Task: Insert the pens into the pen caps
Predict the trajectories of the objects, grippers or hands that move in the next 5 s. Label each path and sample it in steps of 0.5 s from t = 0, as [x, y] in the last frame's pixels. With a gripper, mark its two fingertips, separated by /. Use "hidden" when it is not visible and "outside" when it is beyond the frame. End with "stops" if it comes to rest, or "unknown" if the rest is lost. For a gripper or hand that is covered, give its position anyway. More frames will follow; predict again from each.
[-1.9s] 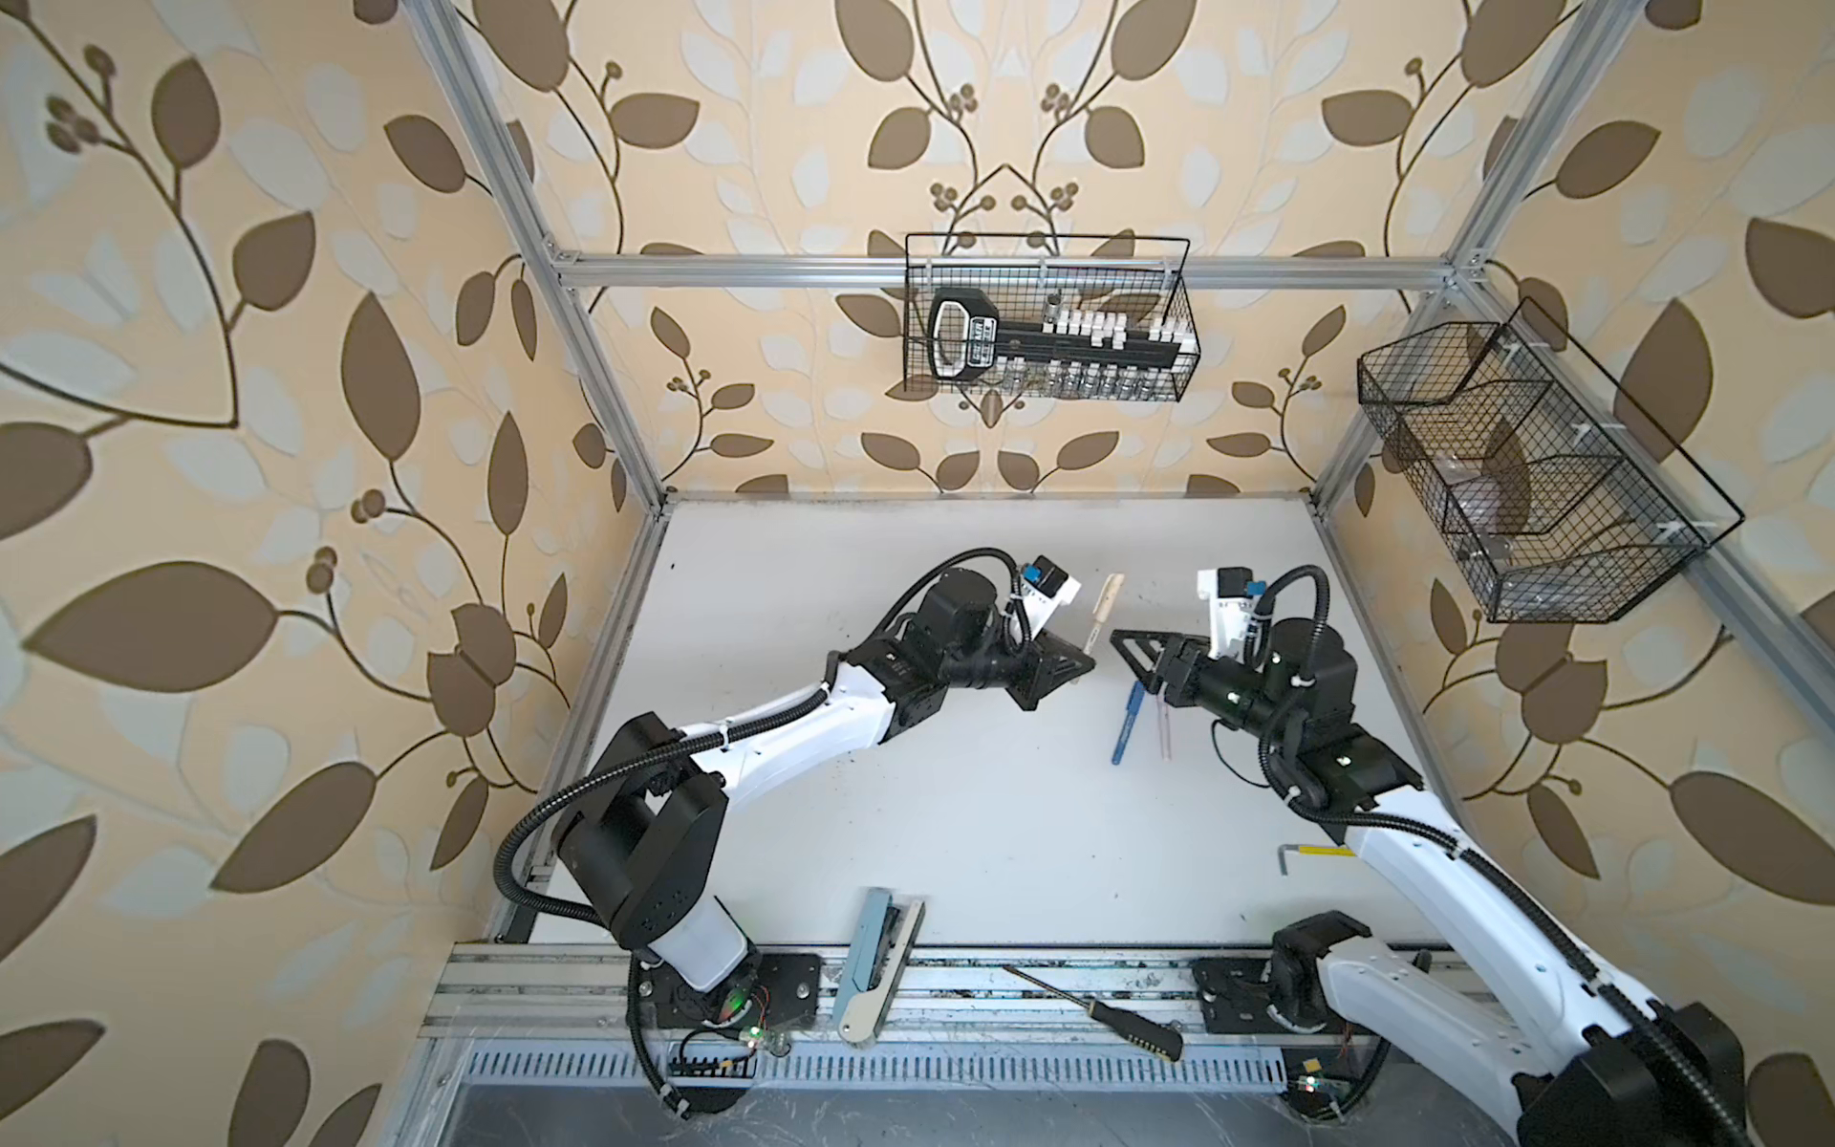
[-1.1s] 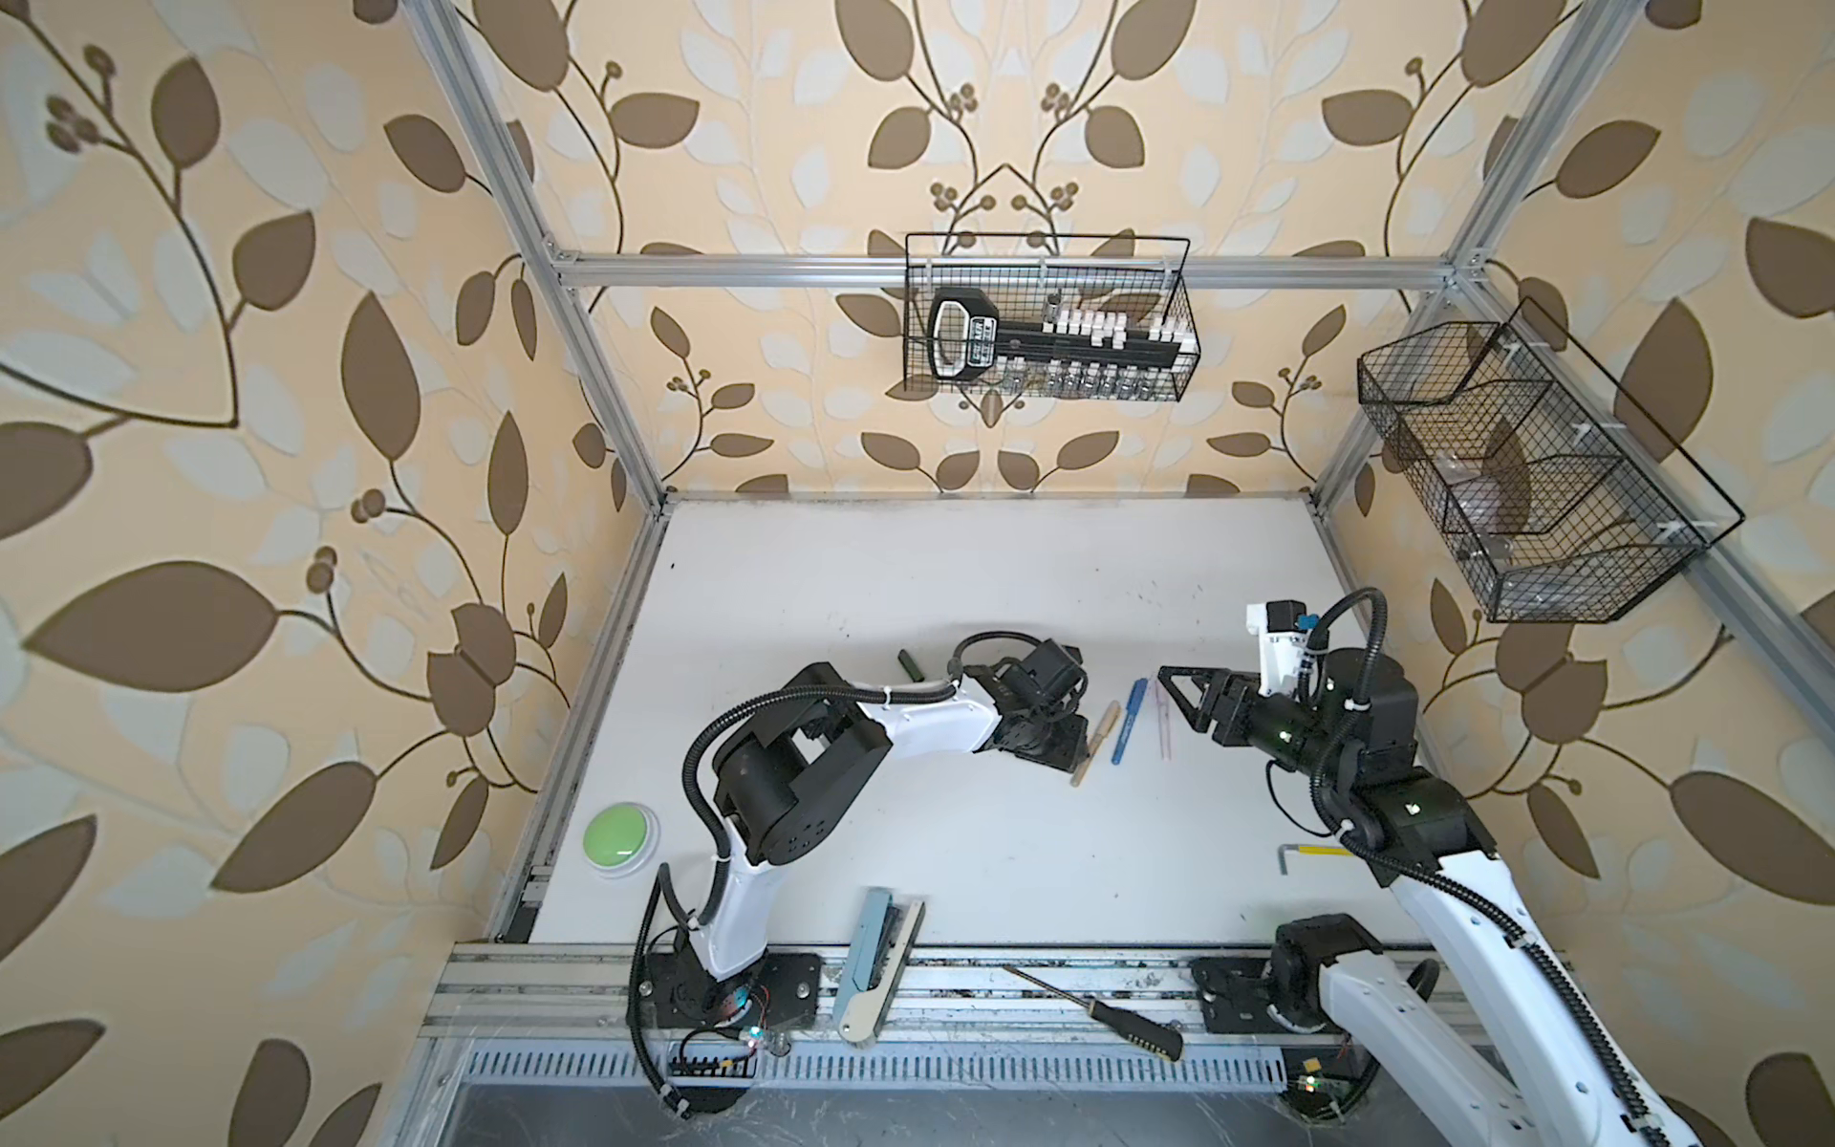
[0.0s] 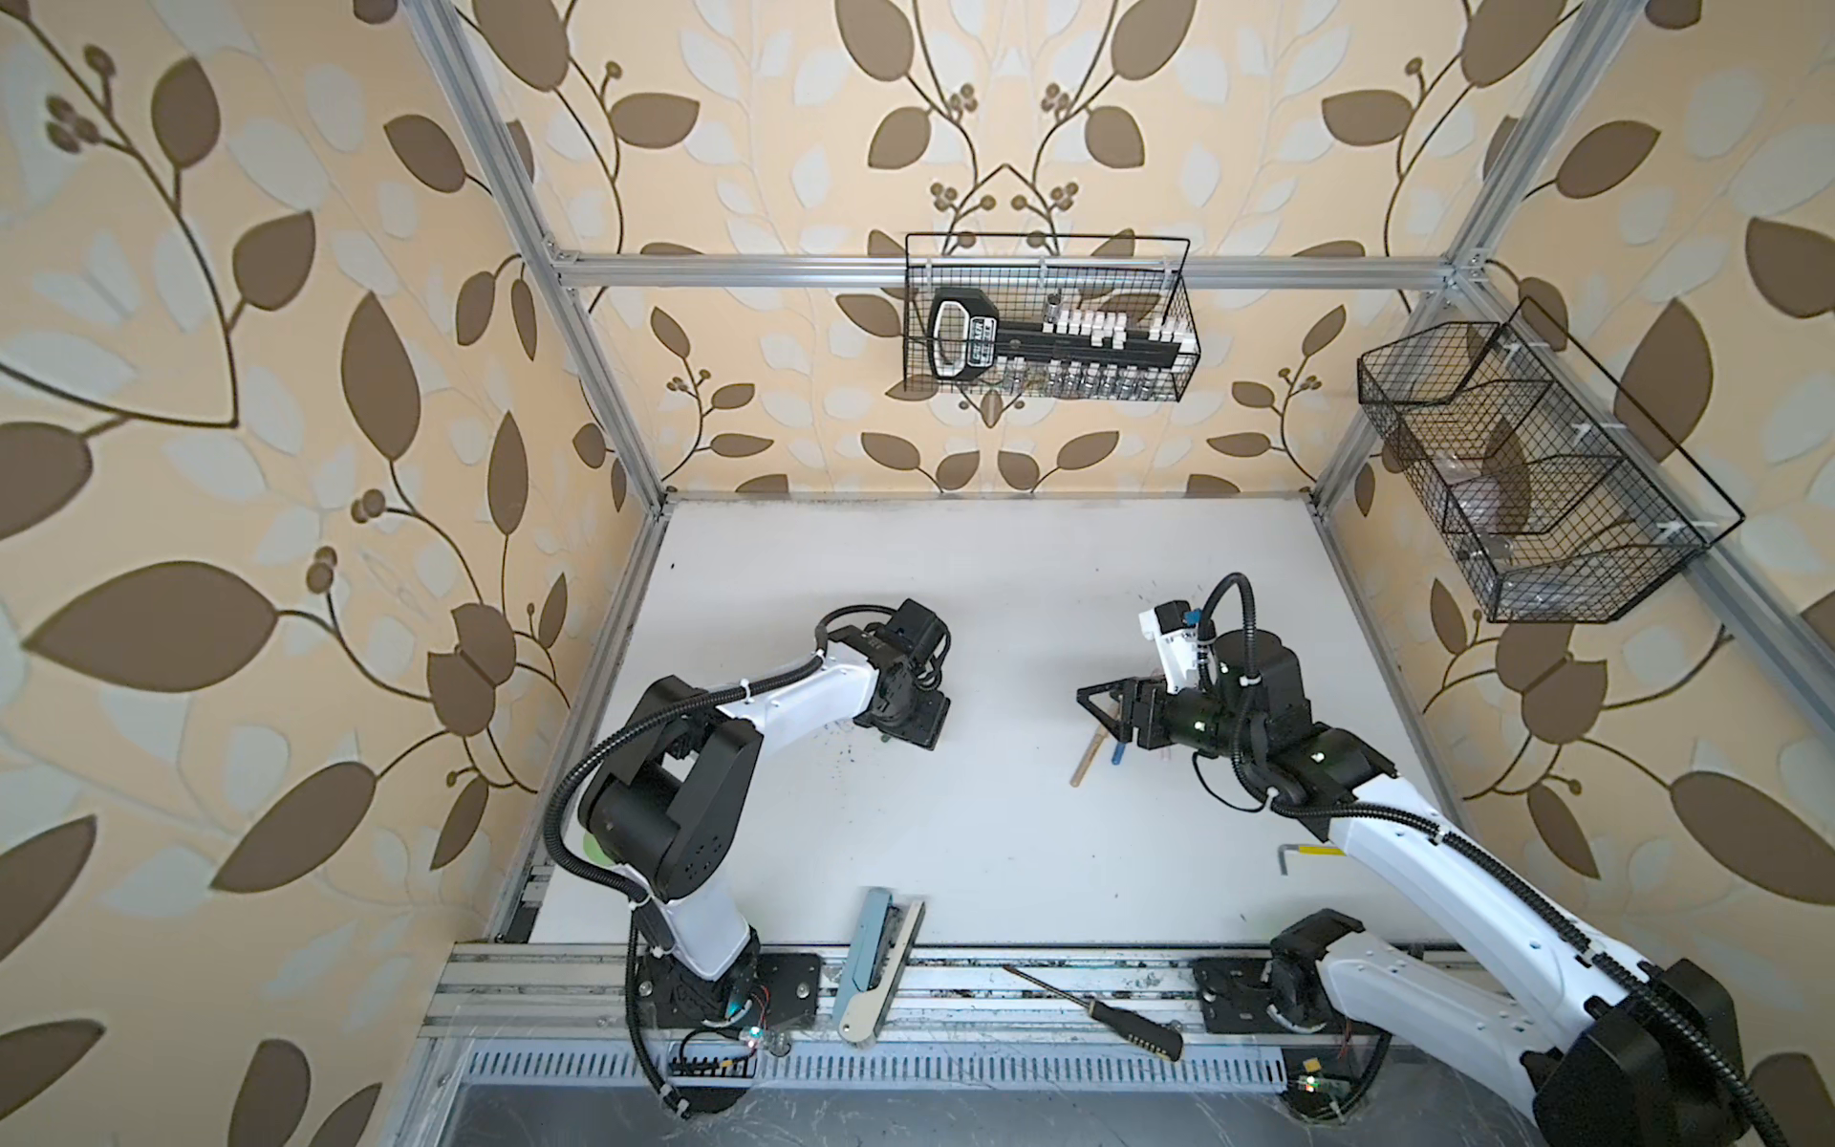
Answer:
green pen: hidden hidden hidden [950, 708] [986, 708] [997, 708] [1007, 706] [1012, 697] [974, 694] [888, 685] [867, 695]
robot's left gripper: [891, 717]/[934, 732] [889, 730]/[917, 739] [902, 735]/[906, 737] [942, 748]/[944, 749] [972, 749]/[975, 751] [983, 751]/[994, 757] [983, 723]/[1011, 731] [999, 727]/[1014, 731] [974, 736]/[979, 737] [879, 729]/[886, 729] [861, 740]/[867, 741]
robot's right gripper: [1080, 694]/[1110, 691] [1082, 691]/[1112, 688] [1079, 690]/[1110, 688] [1019, 719]/[1051, 723] [986, 709]/[1011, 715] [987, 701]/[989, 702] [993, 681]/[996, 682] [990, 679]/[992, 680] [980, 676]/[999, 677] [920, 609]/[952, 609] [876, 643]/[910, 640]

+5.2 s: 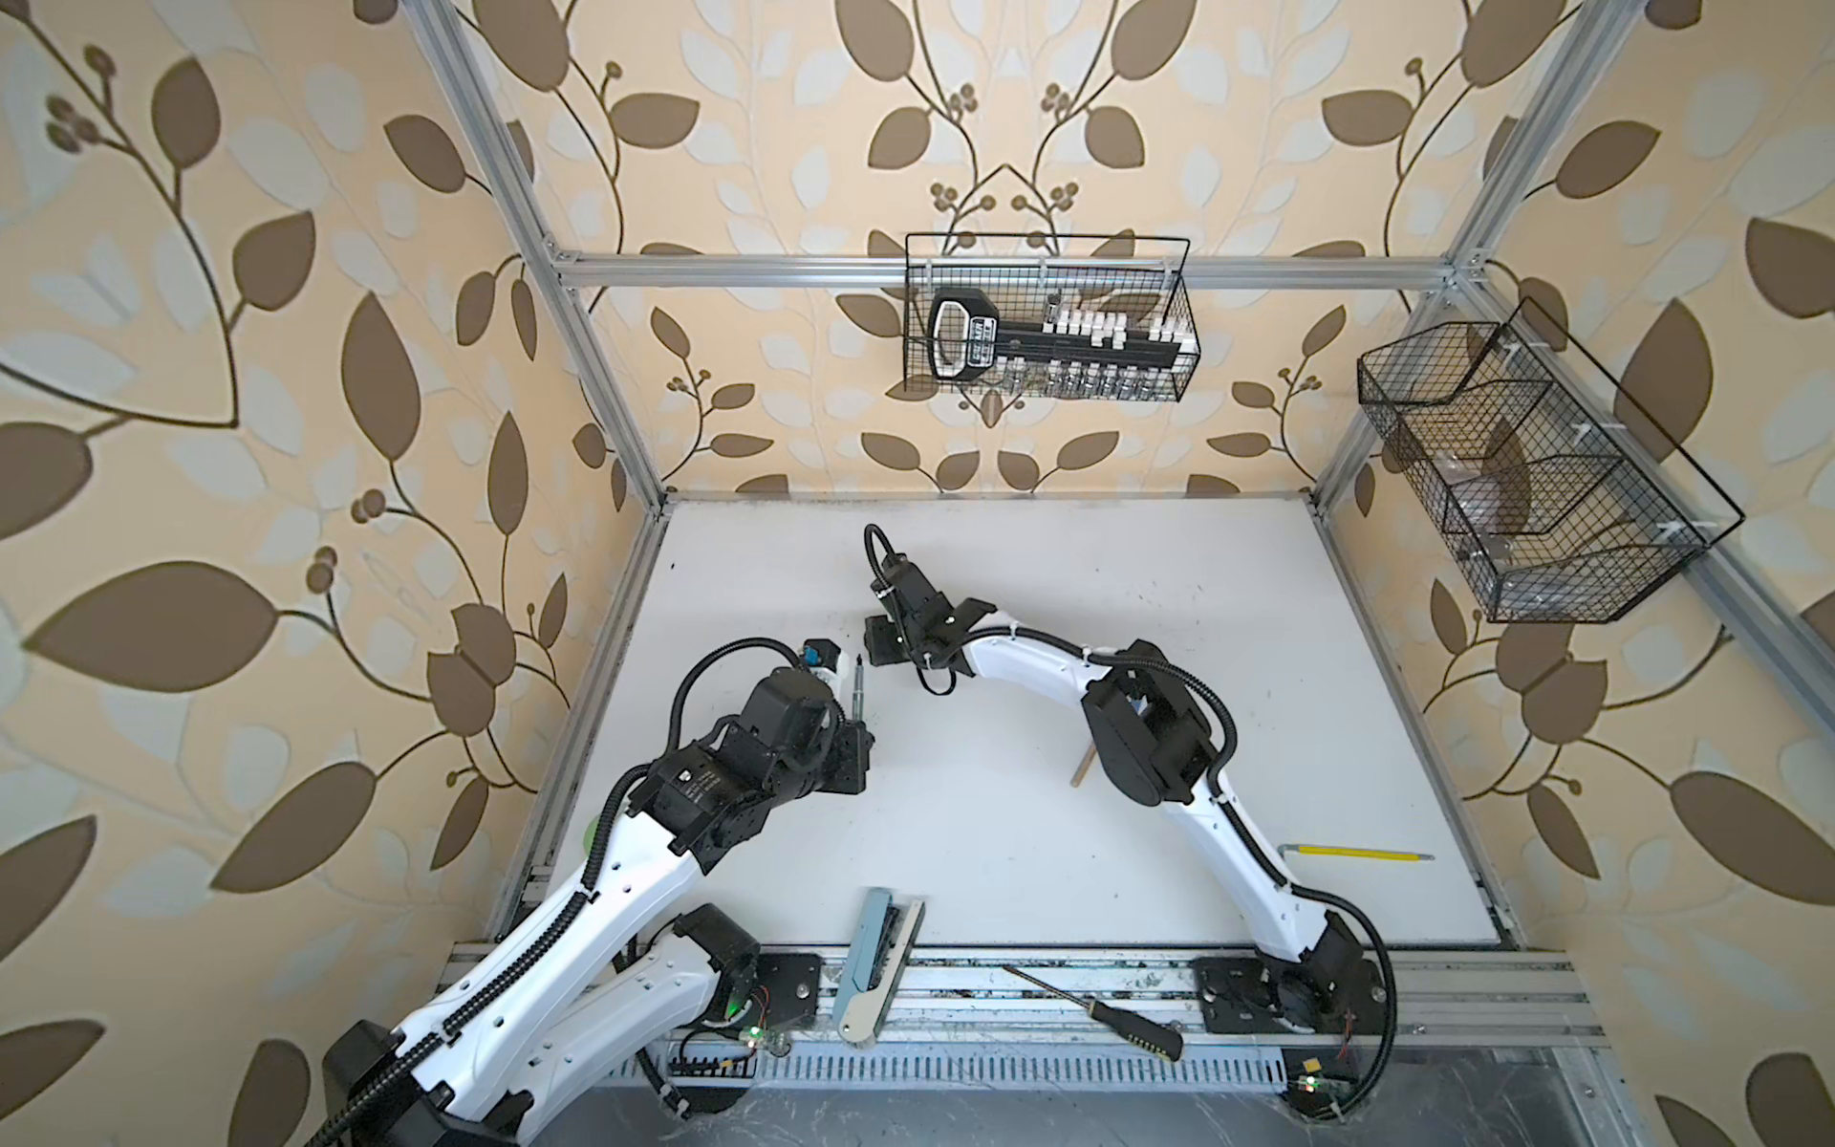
green pen: [857, 700] [872, 704] [902, 713] [925, 716] [937, 717] [927, 718] [939, 730] [976, 734] [1016, 736] [1027, 725] [1030, 721]
green pen cap: hidden hidden [975, 711] [978, 713] [981, 714] [983, 713] [1021, 704] [1042, 679] [1058, 653] stops
robot's left gripper: [861, 740]/[867, 741] [861, 740]/[867, 741] [895, 742]/[901, 743] [941, 761]/[946, 764] [938, 752]/[943, 754] [927, 751]/[932, 754] [934, 764]/[939, 766] [980, 786]/[984, 789] [1010, 769]/[1015, 772] [1022, 758]/[1026, 762] [1024, 756]/[1028, 760]
robot's right gripper: [868, 637]/[899, 633] [897, 647]/[911, 643] [962, 691]/[974, 688] [996, 688]/[1017, 682] [975, 706]/[992, 698] [974, 709]/[983, 705] [1016, 700]/[1023, 699] [1040, 690]/[1047, 691] [1059, 651]/[1063, 652] stops

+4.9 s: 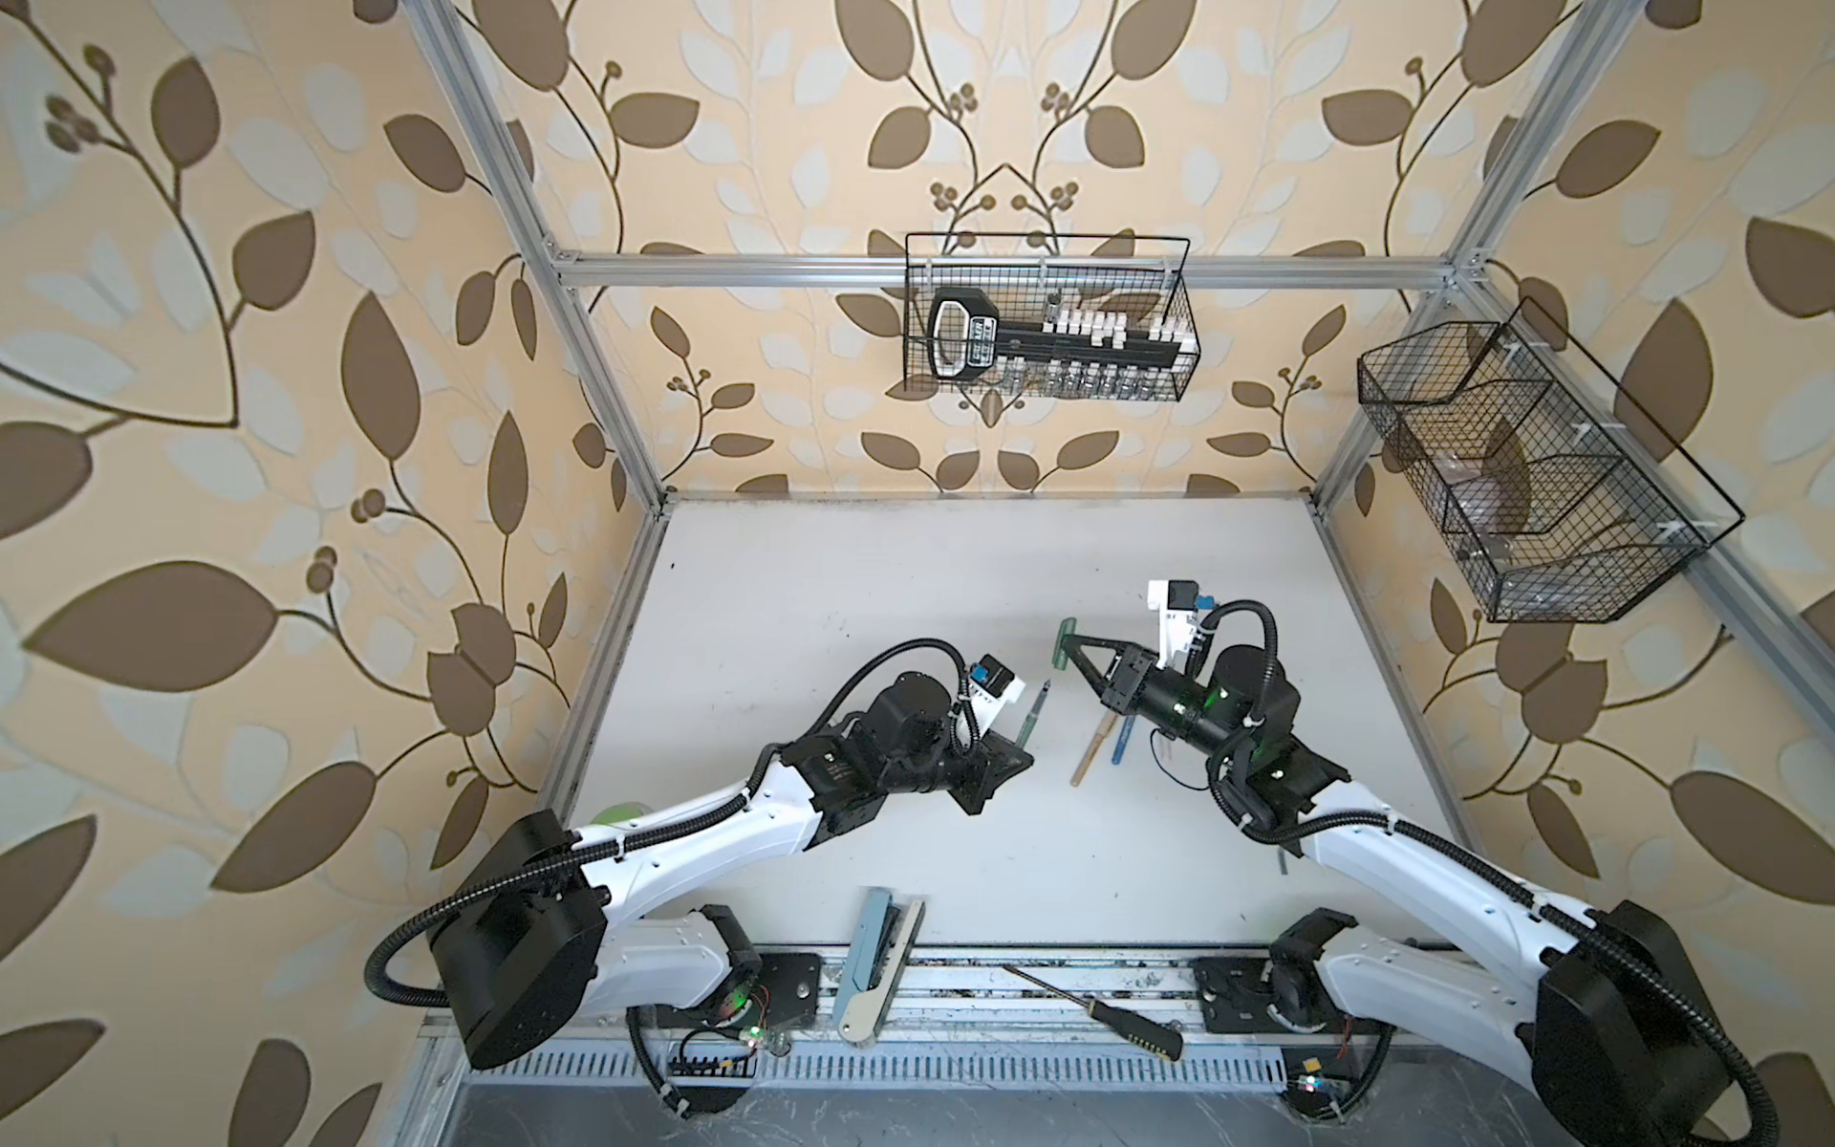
green pen: [1029, 723] [1034, 715] [1035, 714] [1037, 710] [1038, 706] [1040, 703] [1040, 703] [1038, 700] stops

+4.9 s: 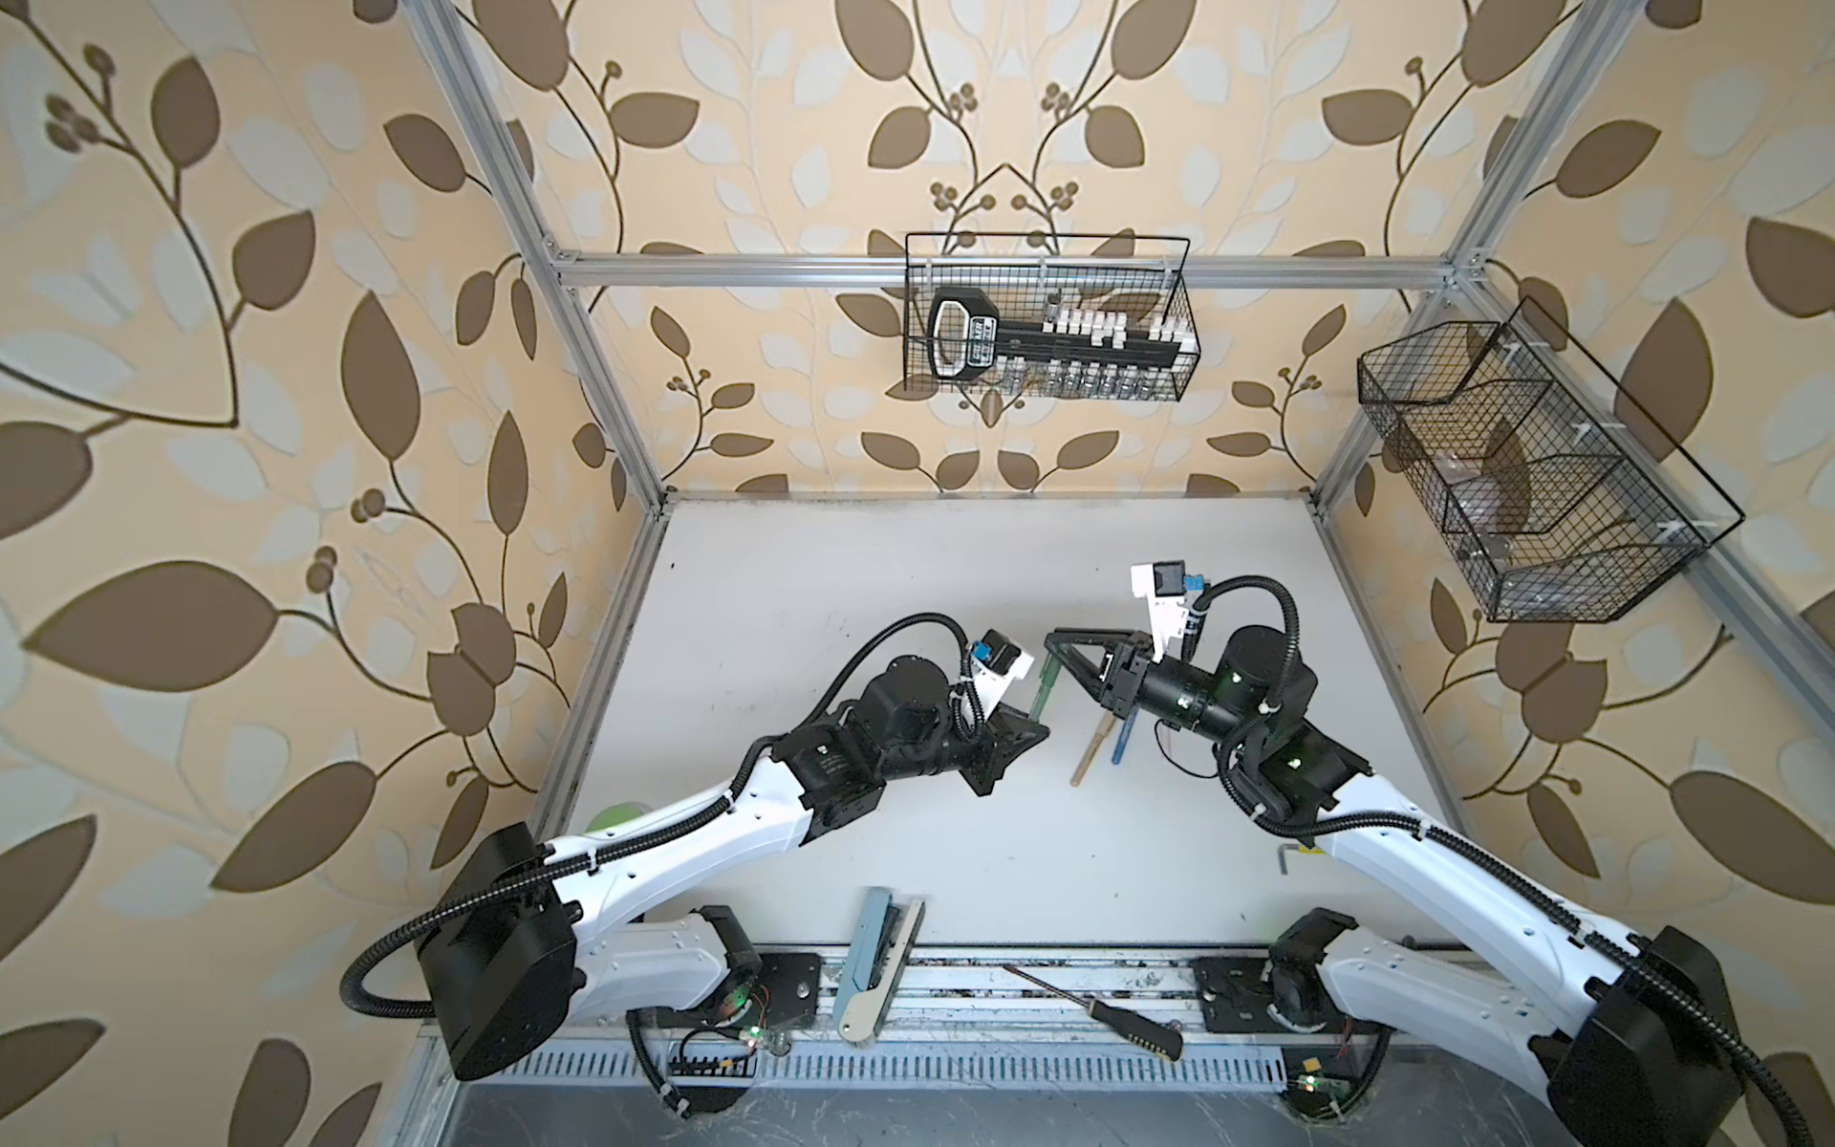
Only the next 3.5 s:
green pen: [1041, 691] [1047, 680] [1052, 654] [1084, 642] [1038, 717] [1049, 731] stops
green pen cap: [1052, 662] [1061, 654] [1067, 628] [1101, 614] [1049, 694] stops
robot's left gripper: [1039, 726]/[1043, 731] [1045, 704]/[1050, 708] [1047, 671]/[1051, 676] [1072, 674]/[1076, 679] [1027, 755]/[1032, 758] [1032, 734]/[1055, 741] [885, 655]/[956, 669] [709, 696]/[780, 688]
robot's right gripper: [1047, 640]/[1053, 637] [1057, 627]/[1060, 626] [1064, 606]/[1067, 606] [1121, 603]/[1135, 601] [1164, 639]/[1195, 638] [1178, 689]/[1221, 694] [1218, 687]/[1284, 700] [1237, 686]/[1314, 704]

